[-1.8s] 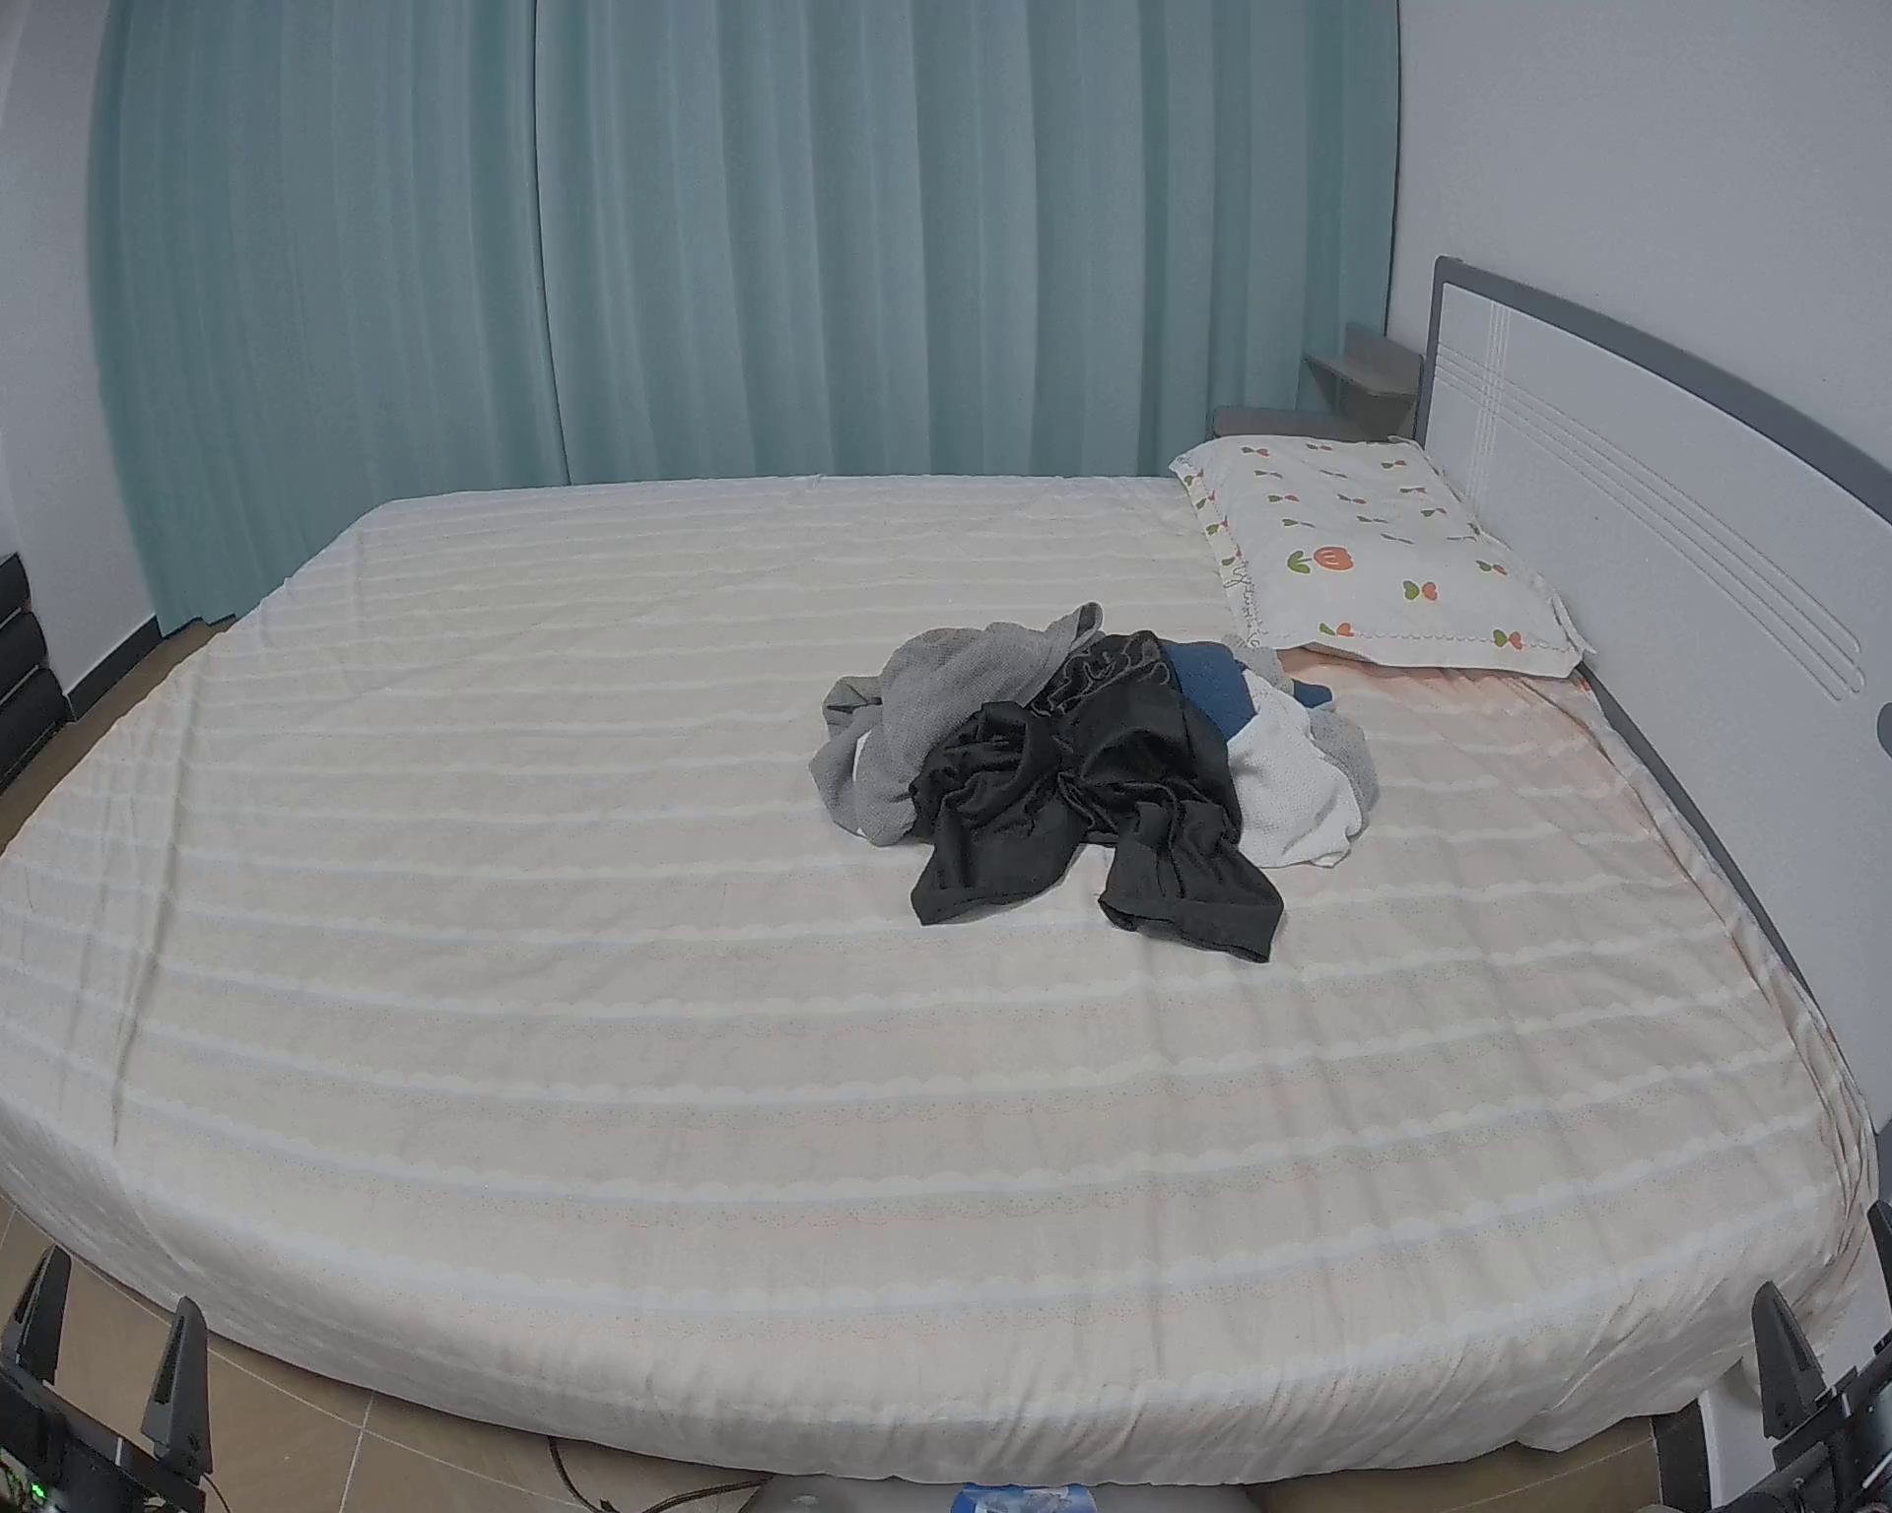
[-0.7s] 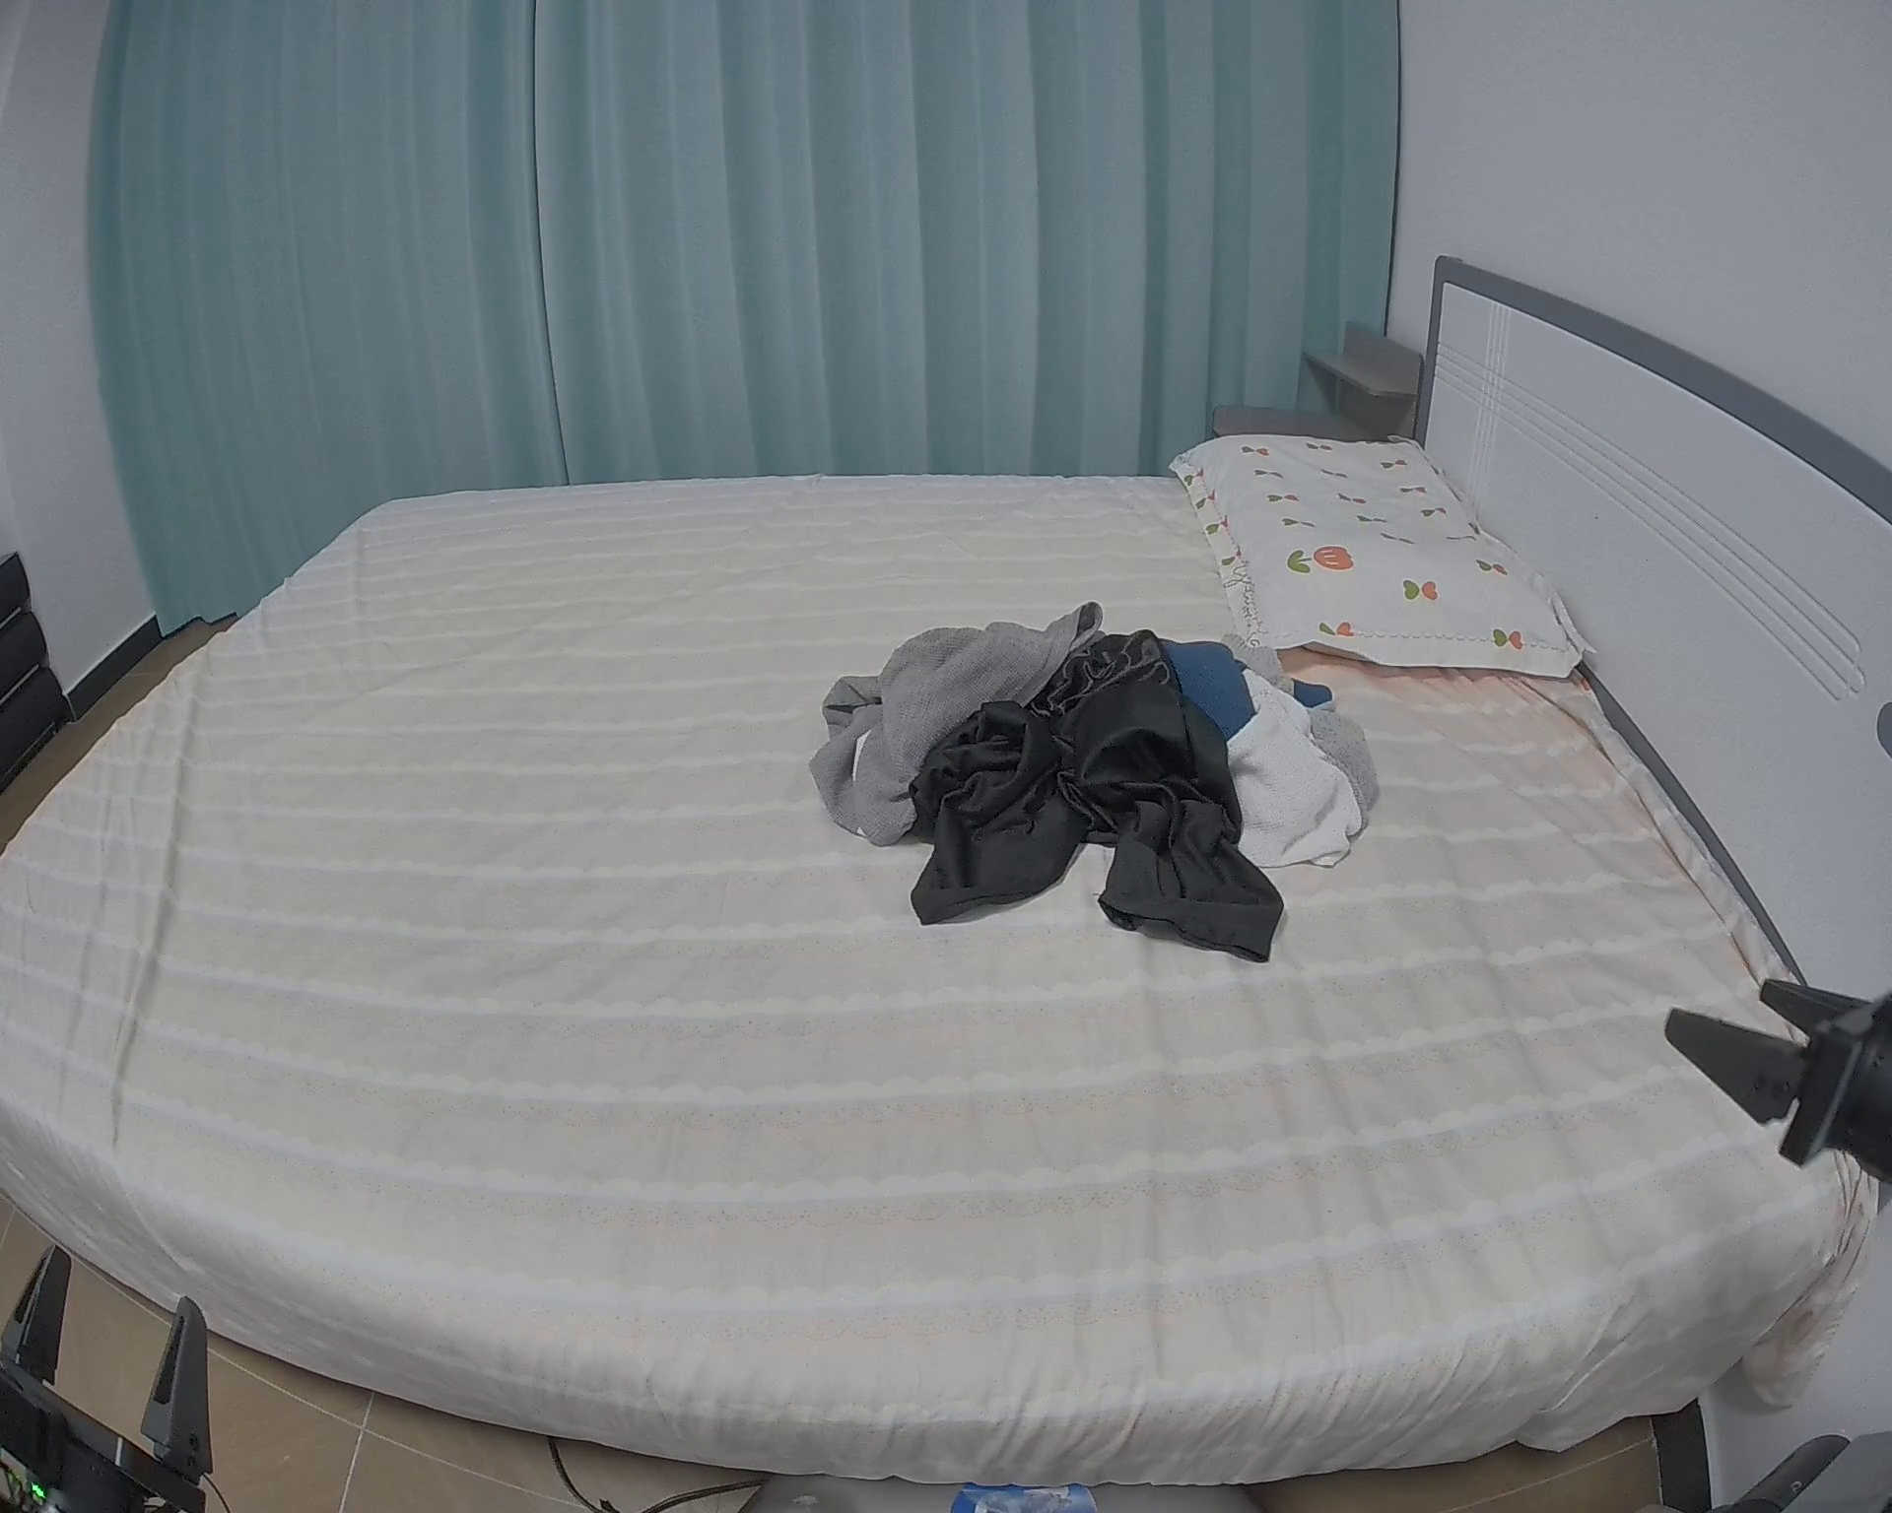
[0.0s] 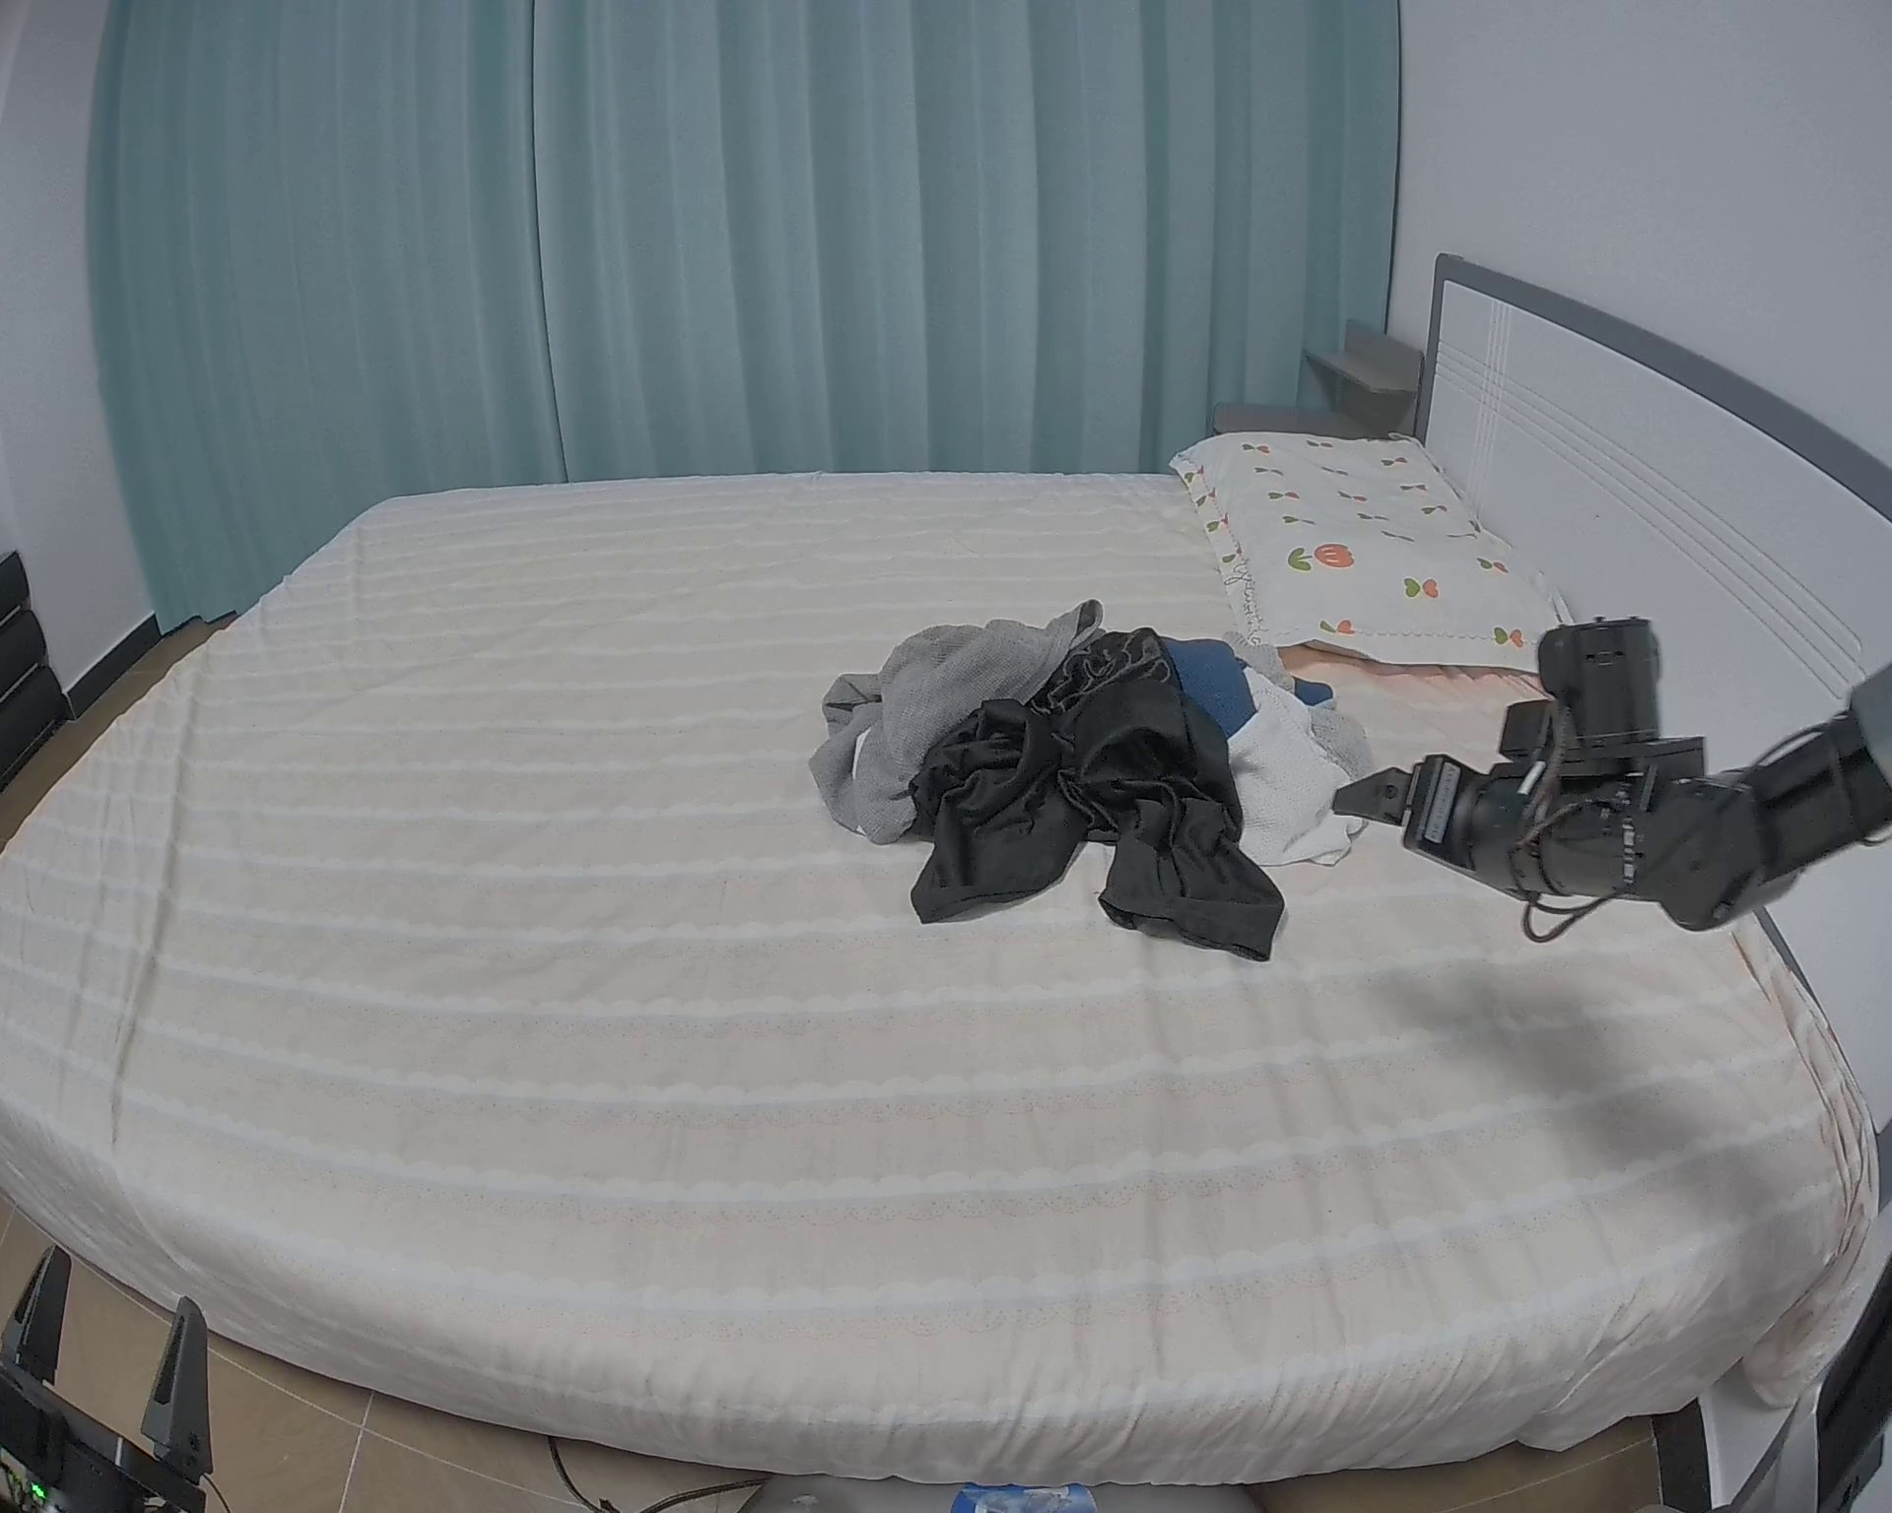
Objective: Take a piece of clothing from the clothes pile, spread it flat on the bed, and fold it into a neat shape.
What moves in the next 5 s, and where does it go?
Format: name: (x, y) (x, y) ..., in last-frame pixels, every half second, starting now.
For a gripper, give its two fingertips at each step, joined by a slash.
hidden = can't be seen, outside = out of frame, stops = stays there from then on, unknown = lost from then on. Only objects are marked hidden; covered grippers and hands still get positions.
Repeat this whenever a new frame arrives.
black T-shirt: (1091, 816) (1091, 816) (1093, 814) (1096, 813) (1138, 805) (1202, 799) (1253, 813) (1267, 819) (1264, 817) (1257, 811) (1252, 801)
robot's left gripper: (70, 1255)/(194, 1307) (70, 1255)/(194, 1307) (70, 1255)/(194, 1307) (70, 1255)/(194, 1307) (70, 1255)/(194, 1307) (69, 1254)/(196, 1309) (59, 1236)/(182, 1297) (129, 1149)/(263, 1241) (389, 1144)/(532, 1230) (673, 1086)/(821, 1136) (914, 1037)/(1051, 1071)
robot's right gripper: (1342, 800)/(1450, 851) (1210, 840)/(1299, 905) (1191, 878)/(1243, 918) (1222, 898)/(1227, 903) (1277, 813)/(1282, 821) (1383, 567)/(1386, 578) (1441, 465)/(1442, 478) (1447, 444)/(1447, 458) (1436, 444)/(1437, 457) (1429, 428)/(1431, 441) (1410, 365)/(1412, 379)

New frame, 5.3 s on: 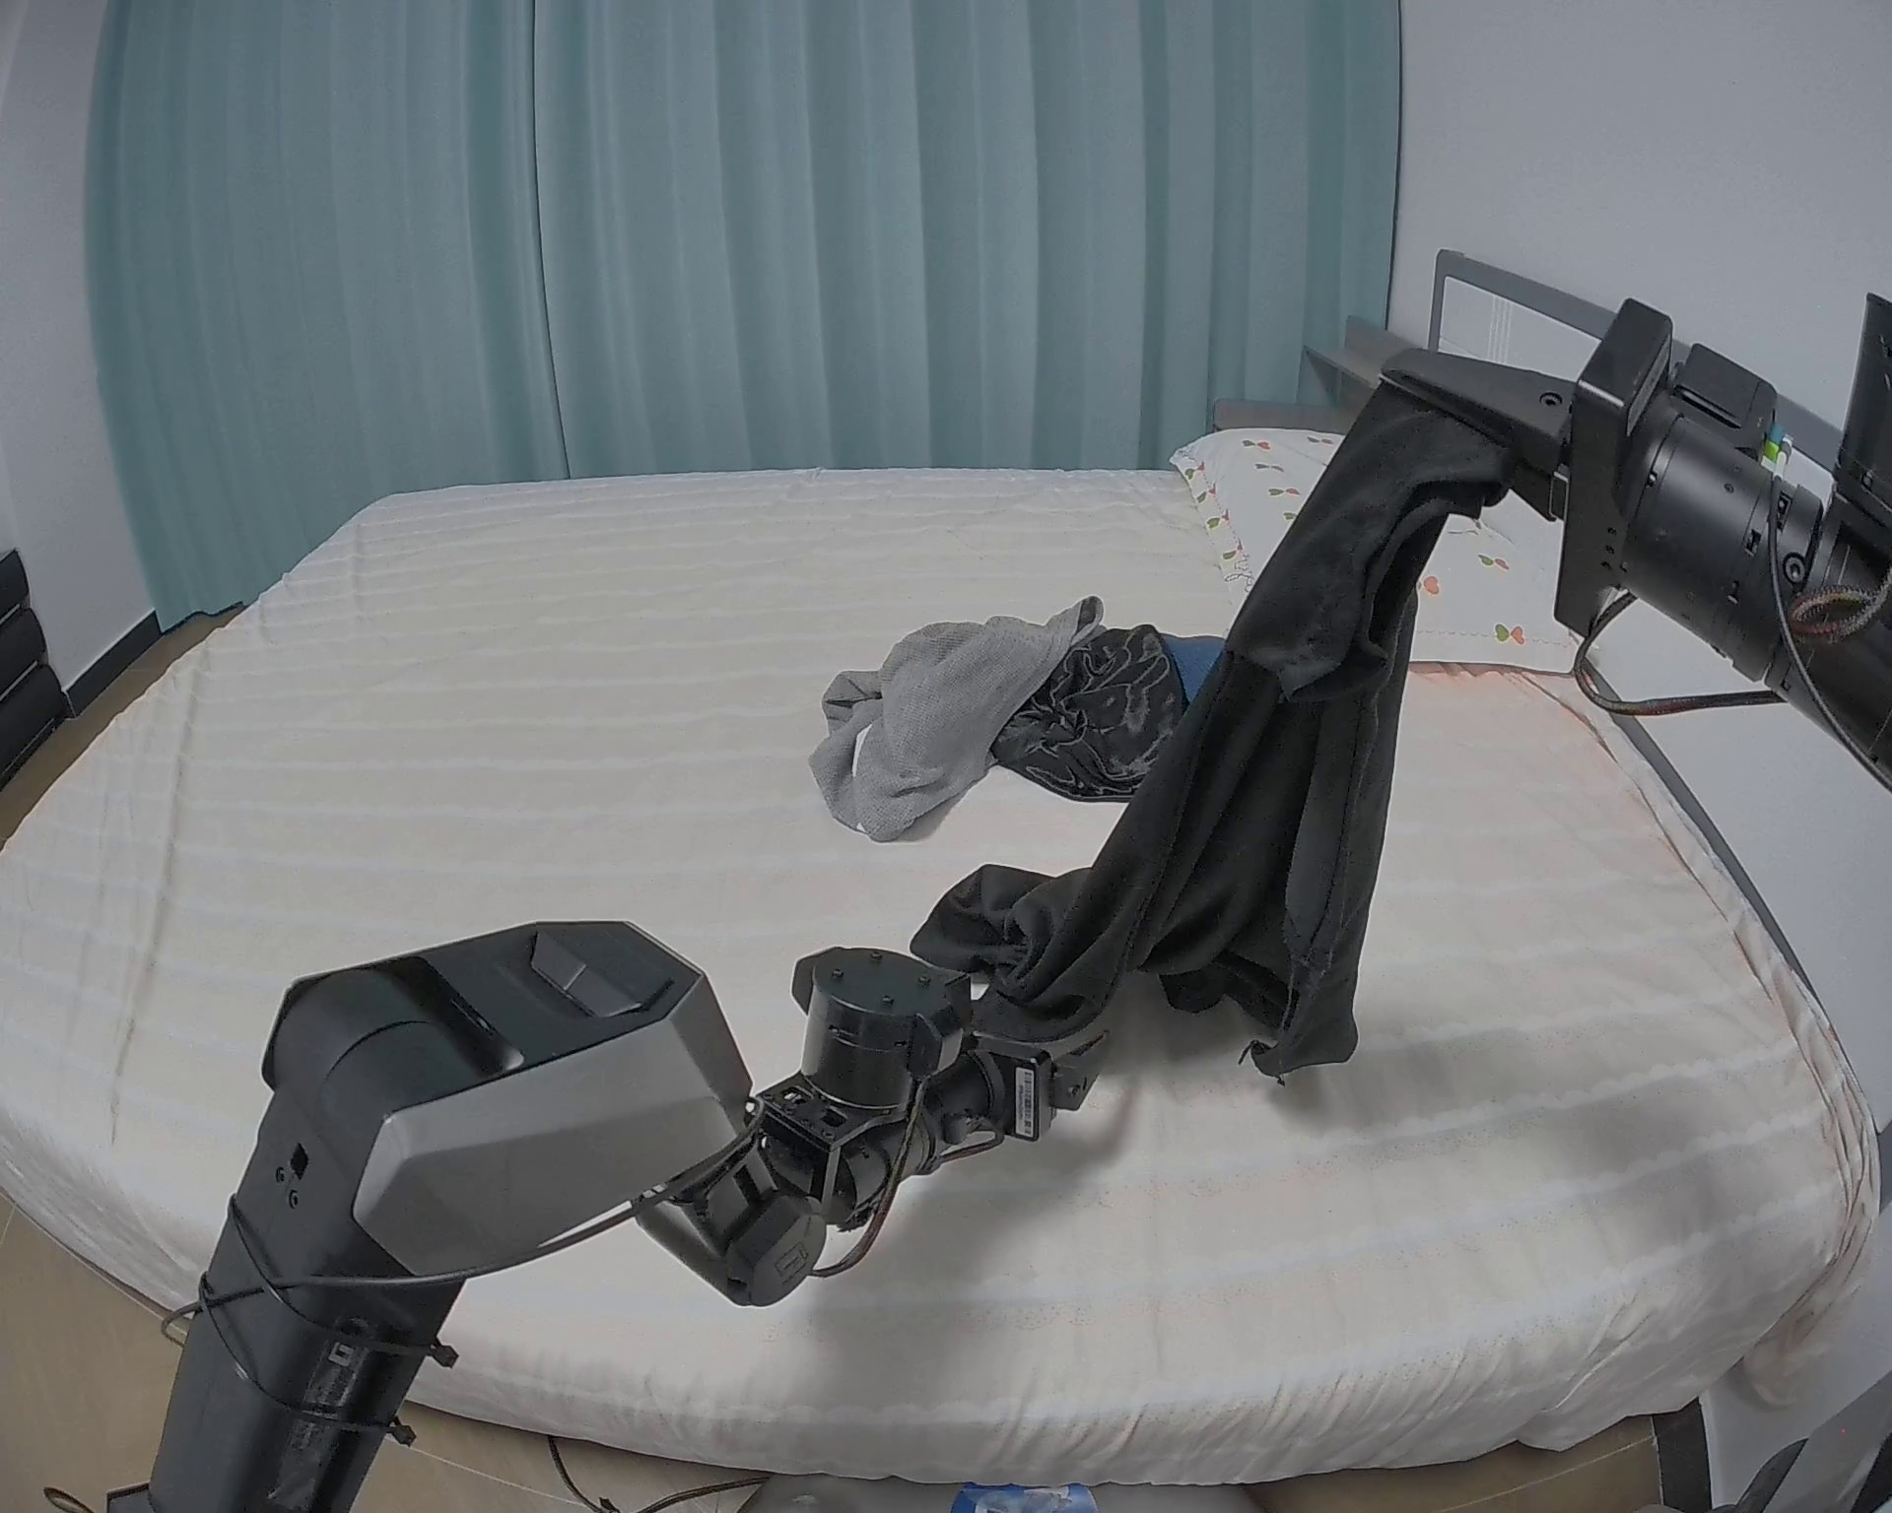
black T-shirt: (1250, 792) (1248, 798) (1212, 835) (1133, 793) (1095, 783) (1072, 945) (1062, 977) (1054, 955) (1046, 934) (1064, 937) (1135, 943)
robot's left gripper: (963, 1014)/(1095, 1040) (1011, 1064)/(1018, 1065) (916, 989)/(923, 989) (720, 606)/(728, 601) (659, 618)/(666, 612) (754, 883)/(761, 879) (784, 959)/(790, 954) (766, 991)/(773, 986) (761, 959)/(767, 953) (752, 939)/(758, 933) (734, 917)/(740, 911)
robot's right gripper: (1399, 359)/(1401, 372) (1402, 366)/(1404, 379) (1400, 440)/(1403, 451) (1425, 286)/(1428, 296) (1400, 440)/(1404, 449) (1266, 732)/(1271, 740) (1210, 815)/(1215, 822) (1220, 802)/(1225, 810) (1217, 799)/(1222, 807) (1213, 798)/(1218, 806) (1226, 772)/(1230, 780)

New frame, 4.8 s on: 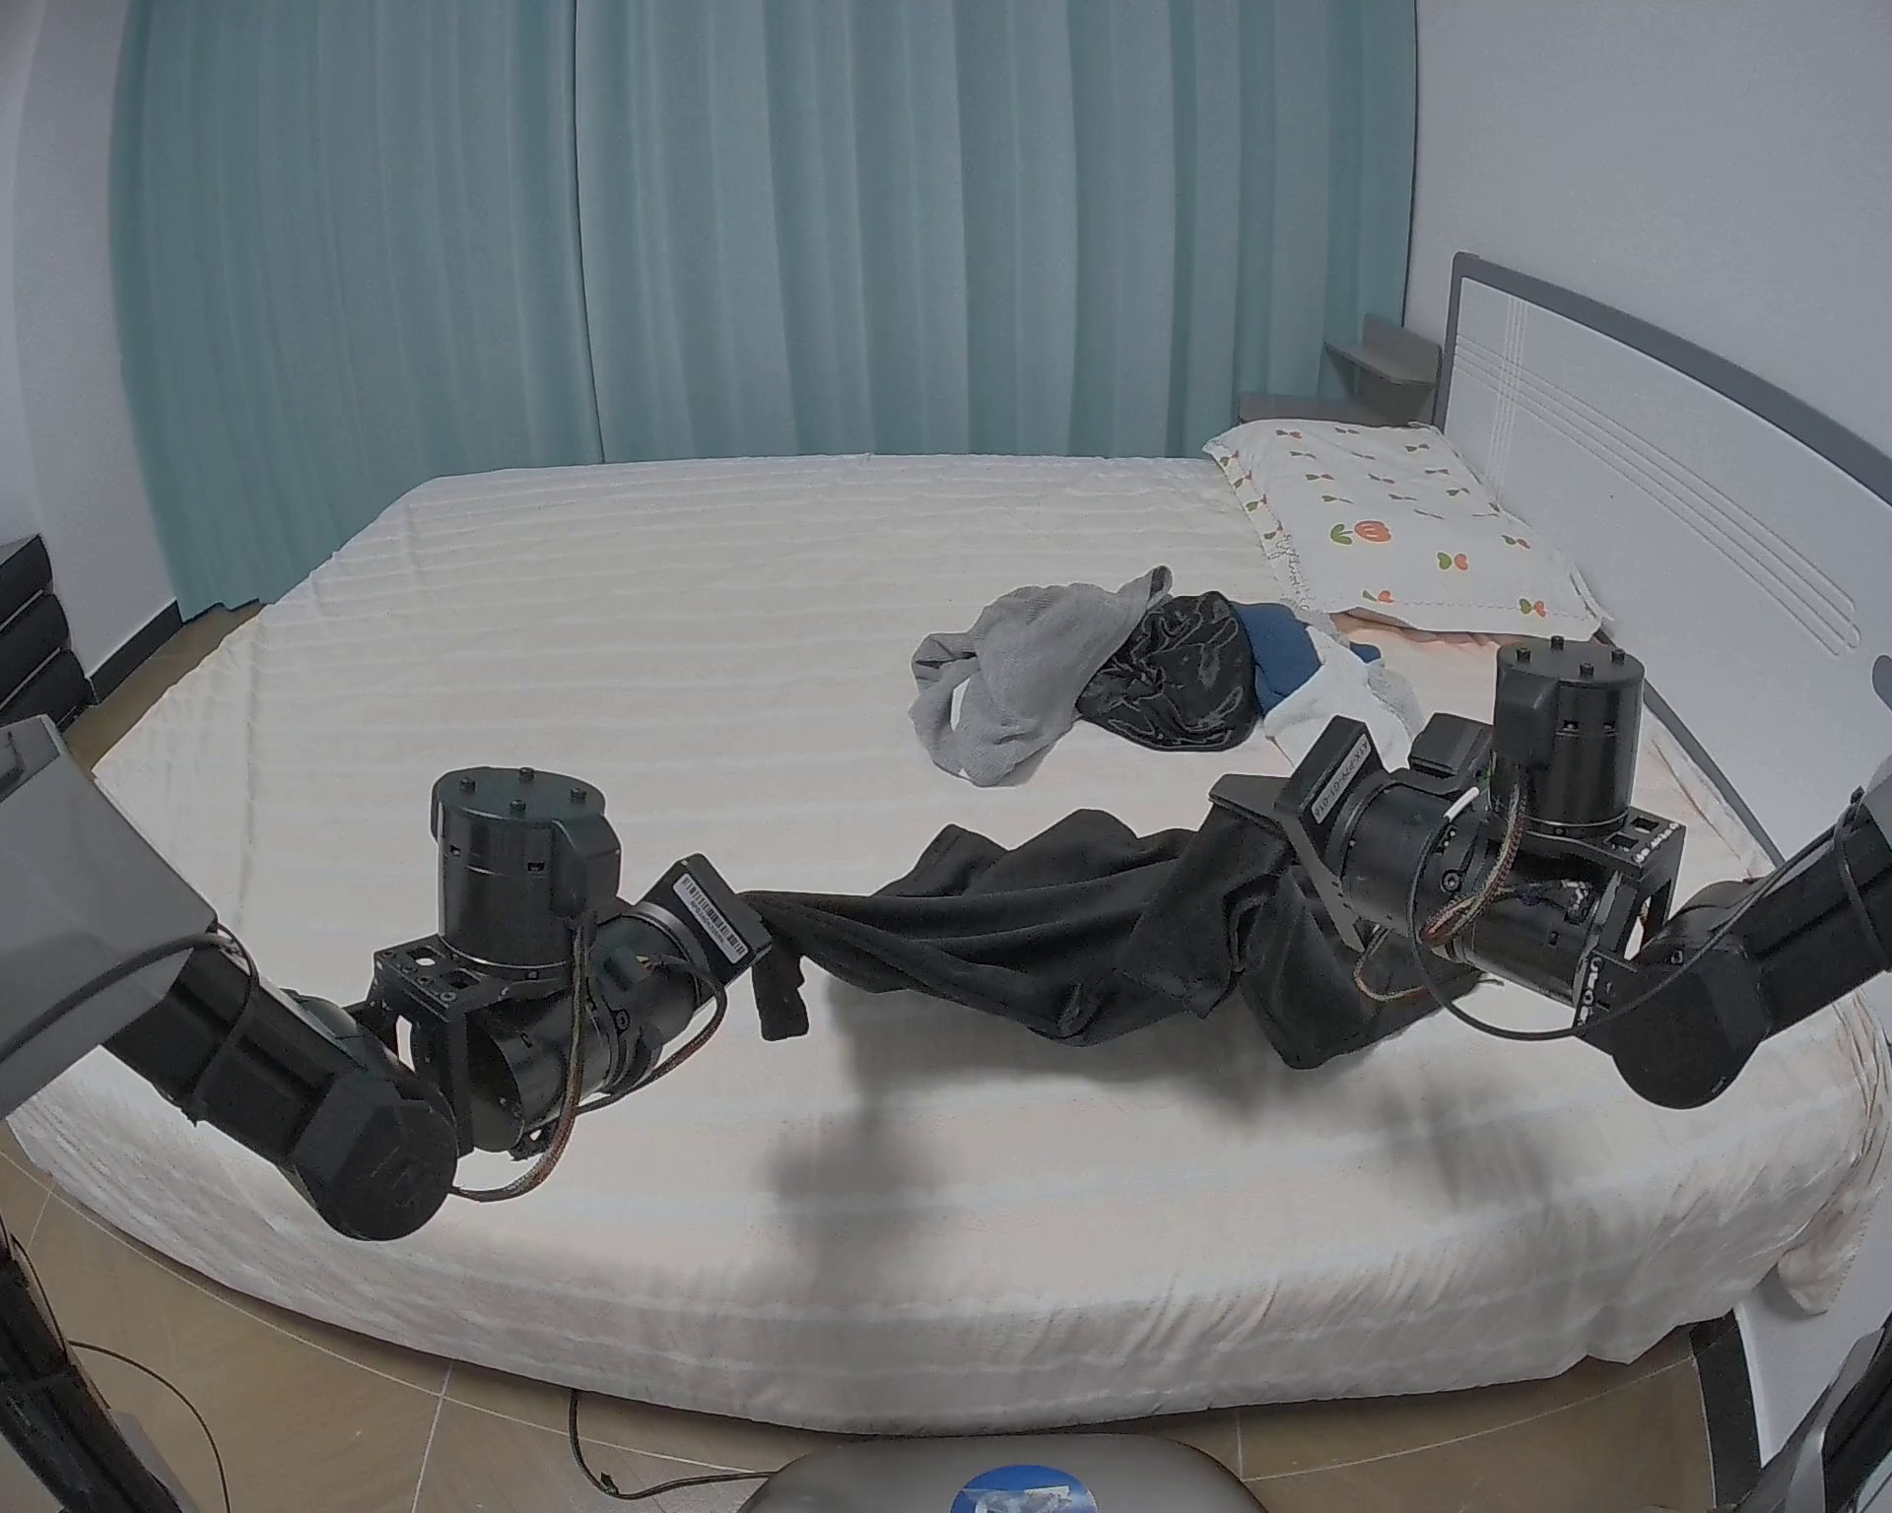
black T-shirt: (1120, 940) (1156, 949) (1171, 955) (1169, 959) (1164, 980) (1159, 1014) (1154, 946) (1126, 848) (1056, 785) (1067, 890) (1052, 968)
robot's left gripper: (741, 925)/(748, 920) (725, 912)/(731, 906) (718, 909)/(724, 903) (706, 904)/(712, 898) (687, 902)/(693, 896) (692, 942)/(698, 936) (669, 975)/(676, 969) (557, 699)/(563, 689) (616, 495)/(623, 486) (695, 578)/(701, 572) (756, 679)/(762, 674)
robot's right gripper: (1221, 785)/(1226, 793) (1230, 750)/(1235, 758) (1230, 749)/(1235, 757) (1227, 749)/(1231, 758) (1228, 752)/(1232, 760) (1302, 799)/(1305, 807) (1448, 747)/(1450, 756) (1665, 362)/(1665, 375) (1564, 265)/(1567, 276) (1411, 385)/(1414, 394) (1342, 575)/(1346, 582)

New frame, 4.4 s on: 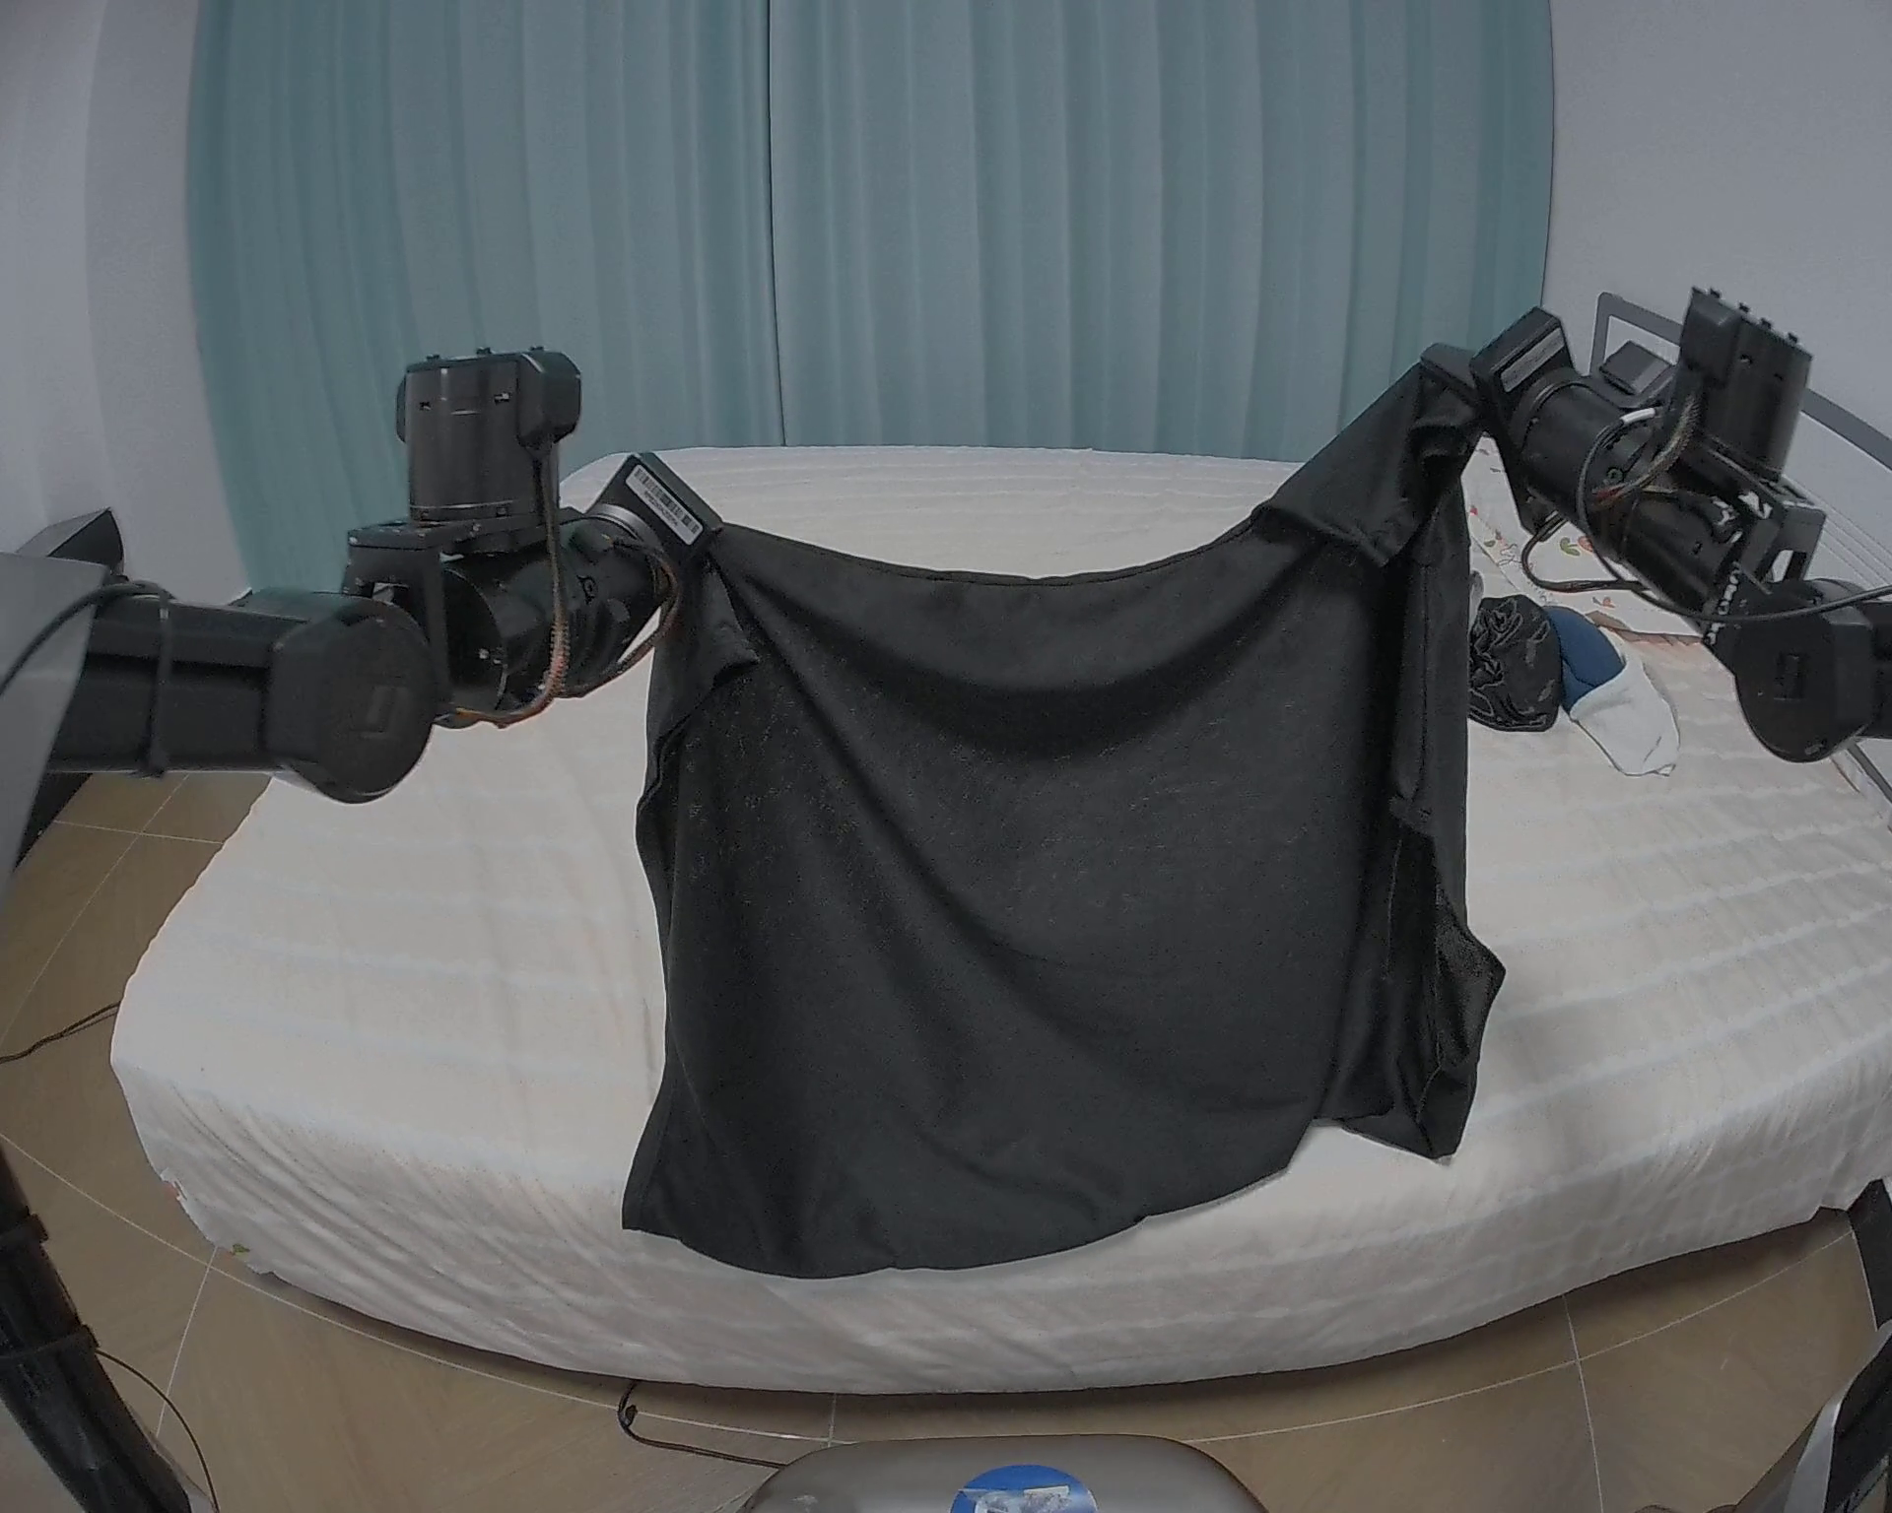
black T-shirt: (1070, 875) (1055, 953) (1041, 1031) (1027, 1092) (1026, 1098) (1026, 1099) (1026, 1099) (1026, 1099) (1027, 1098) stops
robot's left gripper: (684, 561)/(690, 554) (750, 660)/(756, 655) (776, 769)/(782, 764) (676, 877)/(762, 798) (666, 948)/(758, 871) (630, 929)/(717, 833) (605, 940)/(686, 838) (603, 1017)/(678, 907) (608, 1040)/(679, 926) stops
robot's right gripper: (1432, 359)/(1436, 368) (1352, 532)/(1357, 539) (1310, 681)/(1323, 700) (1327, 724)/(1391, 808) (1367, 745)/(1427, 830) (1308, 820)/(1386, 891) (1263, 858)/(1351, 919) (1224, 912)/(1327, 946) (1293, 927)/(1299, 928) (1377, 827)/(1381, 830) (1371, 793)/(1440, 846)

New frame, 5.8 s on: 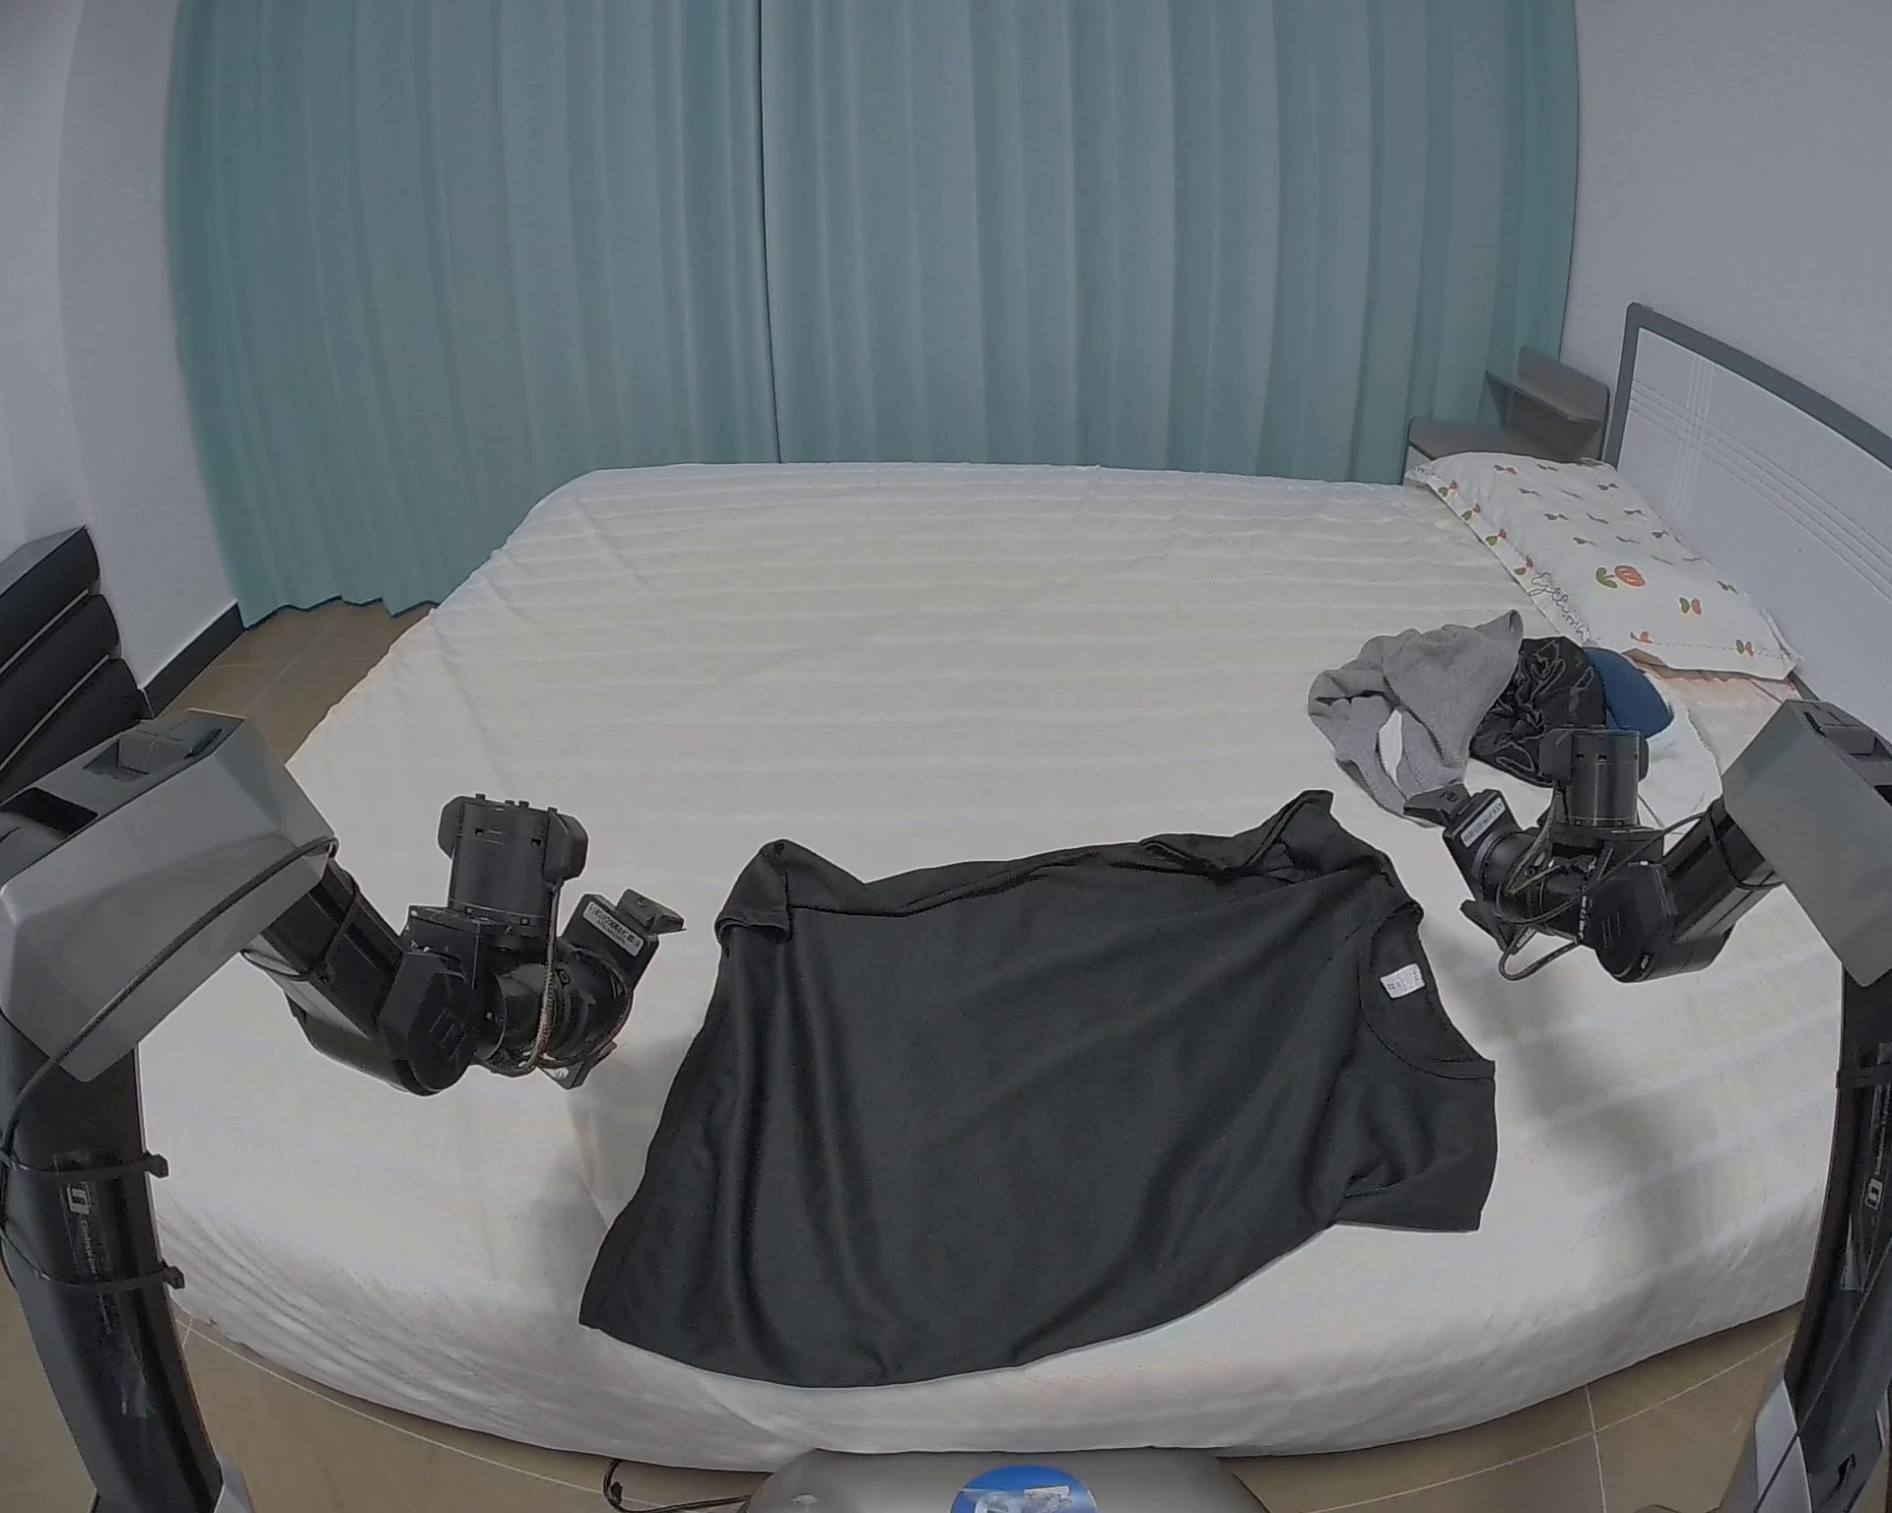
black T-shirt: (1041, 1088) (989, 1100) (979, 1145) (979, 1155) (974, 1155) (954, 1125) (949, 1117) (947, 1084) stops
robot's left gripper: (610, 1044)/(676, 931) (619, 1043)/(683, 926) (619, 1013)/(683, 897) (623, 989)/(698, 890) (646, 919)/(650, 914) (584, 821)/(587, 815) (578, 832)/(582, 827) (579, 828)/(583, 822) (580, 834)/(592, 817) (532, 915)/(595, 822) (505, 1033)/(575, 932)
robot's right gripper: (1414, 806)/(1466, 902) (1416, 822)/(1463, 924) (1410, 834)/(1458, 935) (1402, 840)/(1452, 940) (1400, 839)/(1449, 938) (1354, 811)/(1409, 904) (1260, 861)/(1347, 904) (1305, 831)/(1312, 833) (1325, 816)/(1342, 826) (1329, 804)/(1398, 873) (1391, 869)/(1452, 957)

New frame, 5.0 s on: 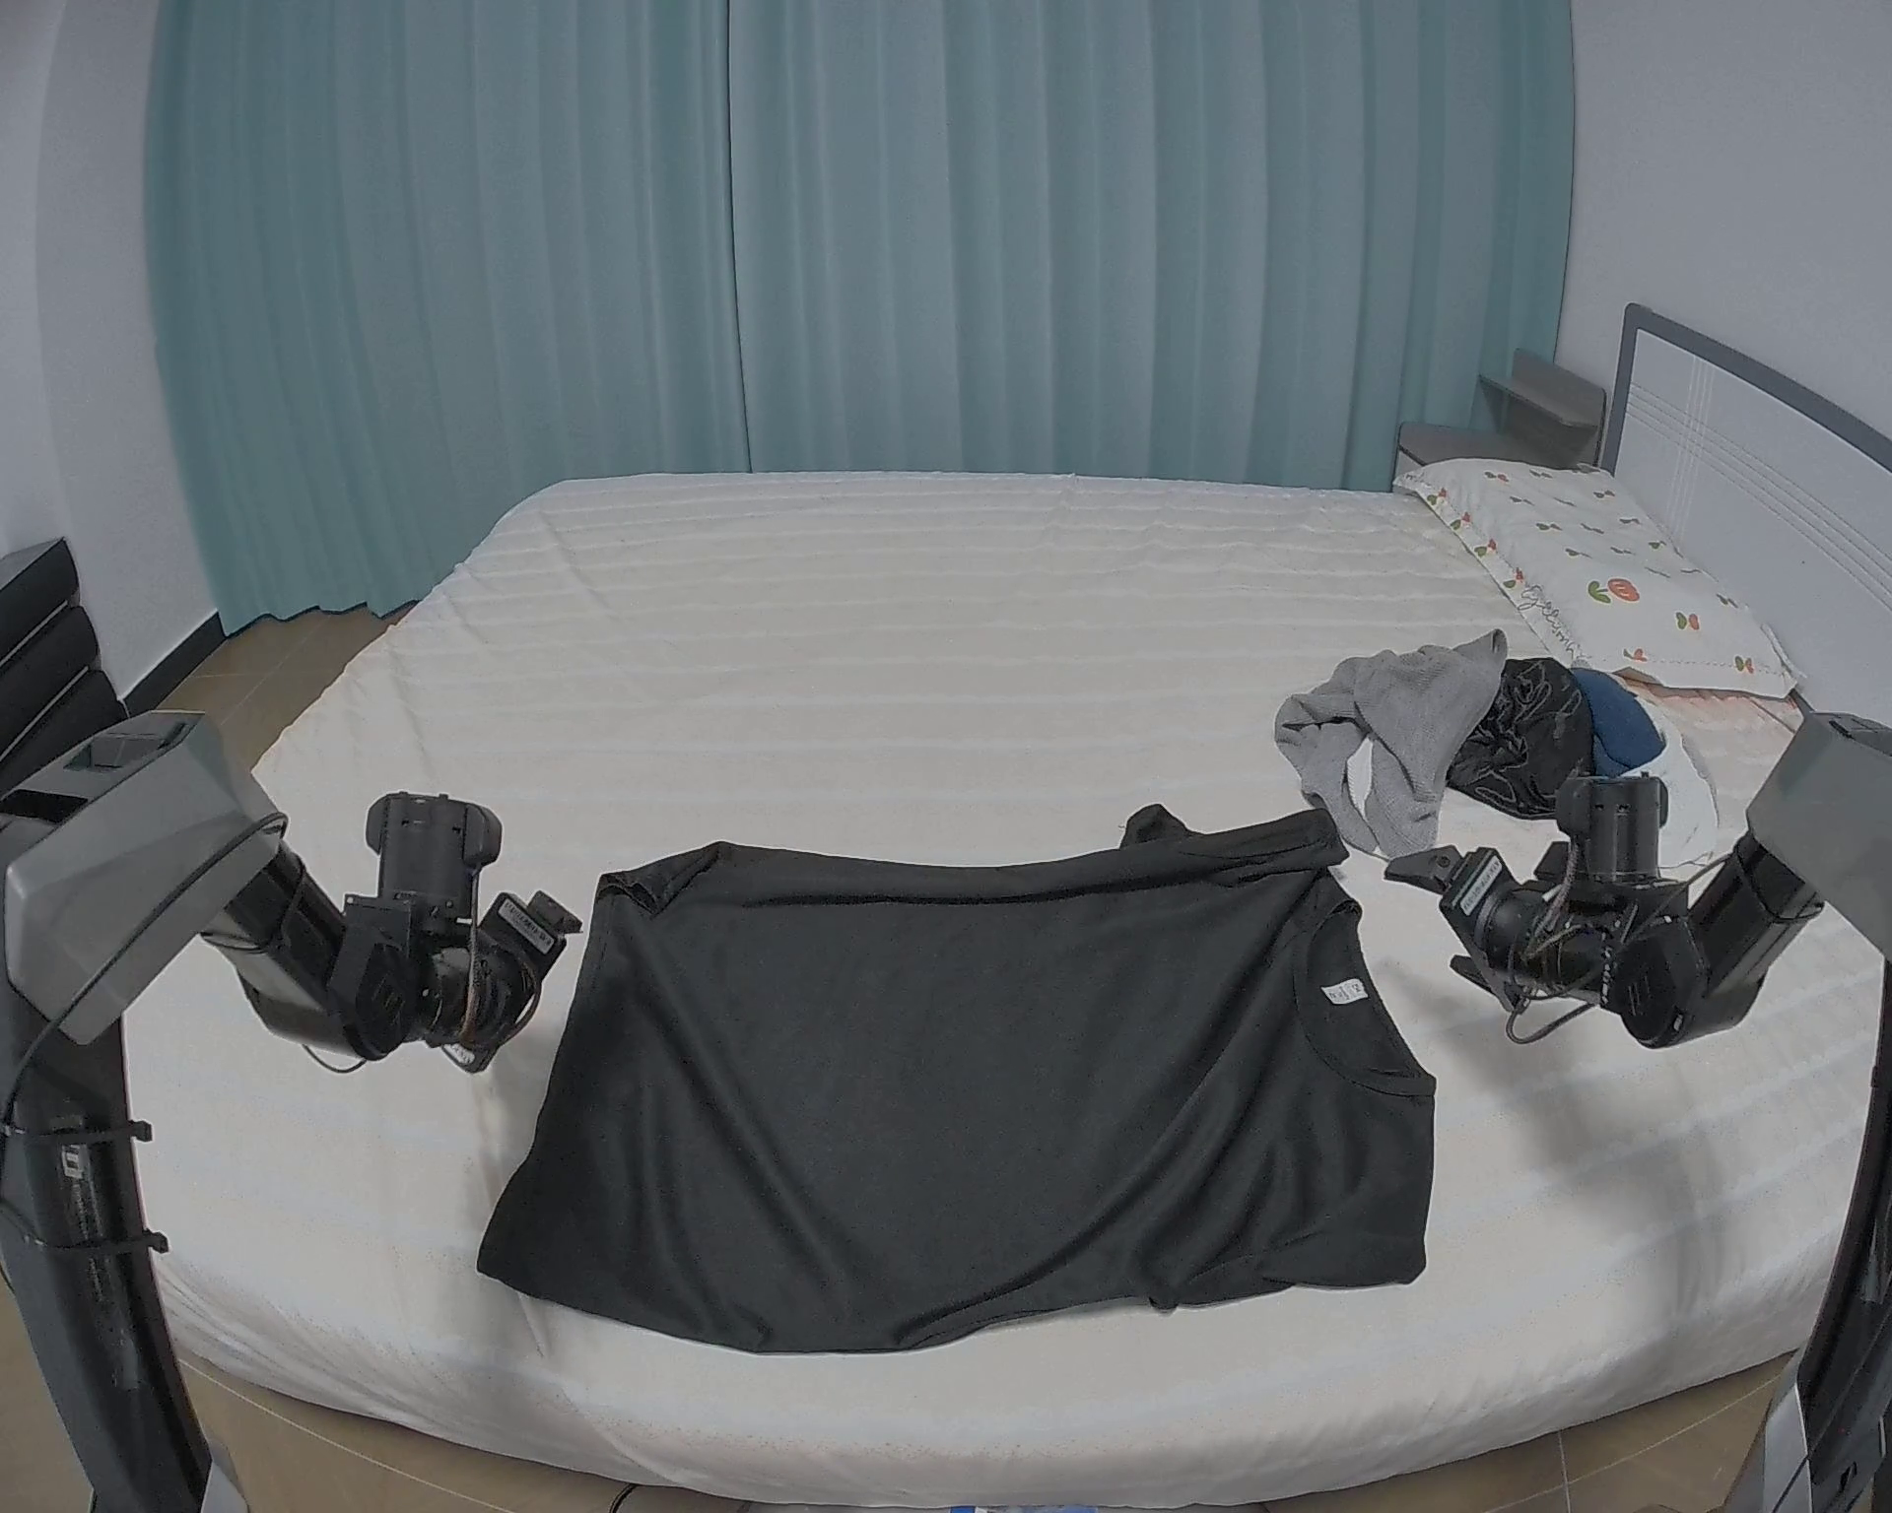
black T-shirt: (949, 1081) (955, 1025) (958, 1002) (964, 1002) (964, 997) (971, 968) (975, 944) stops
robot's left gripper: (505, 1033)/(575, 932) (486, 1181)/(567, 1081) (507, 1177)/(588, 1080) (545, 1134)/(550, 1128) (535, 1096)/(540, 1088) (534, 1007)/(538, 999) (528, 970)/(530, 962) (540, 989)/(542, 981) (537, 1000)/(540, 992) stops
robot's right gripper: (1391, 869)/(1452, 957) (1419, 935)/(1472, 1031) (1413, 949)/(1467, 1044) (1376, 1029)/(1444, 1107) (1368, 1088)/(1379, 1099) (1373, 969)/(1377, 973) (1339, 860)/(1342, 864) (1287, 858)/(1322, 894) (1312, 839)/(1369, 930) (1267, 941)/(1331, 1032) (1243, 967)/(1279, 1013)

